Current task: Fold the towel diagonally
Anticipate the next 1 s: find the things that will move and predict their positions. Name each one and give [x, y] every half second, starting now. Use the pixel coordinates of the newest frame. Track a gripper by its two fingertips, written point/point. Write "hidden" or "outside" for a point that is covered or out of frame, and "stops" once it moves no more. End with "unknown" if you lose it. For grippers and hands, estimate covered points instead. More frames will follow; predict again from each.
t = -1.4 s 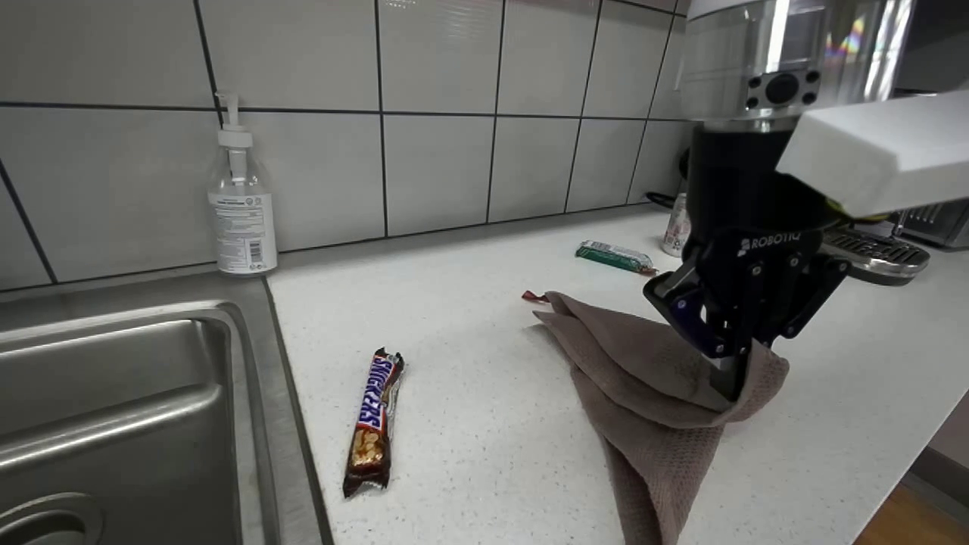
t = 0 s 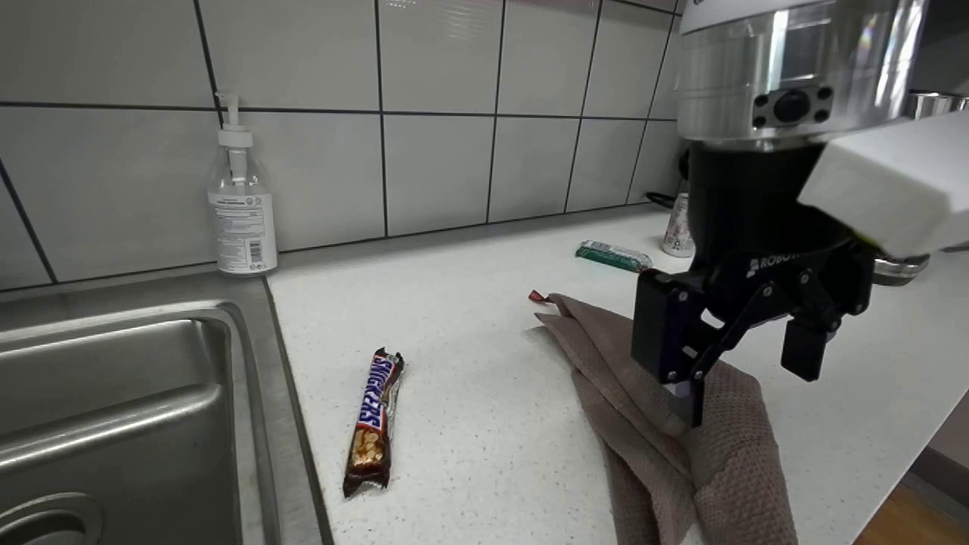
gripper: [788, 369]/[690, 413] [789, 346]/[691, 384] [806, 302]/[715, 333]

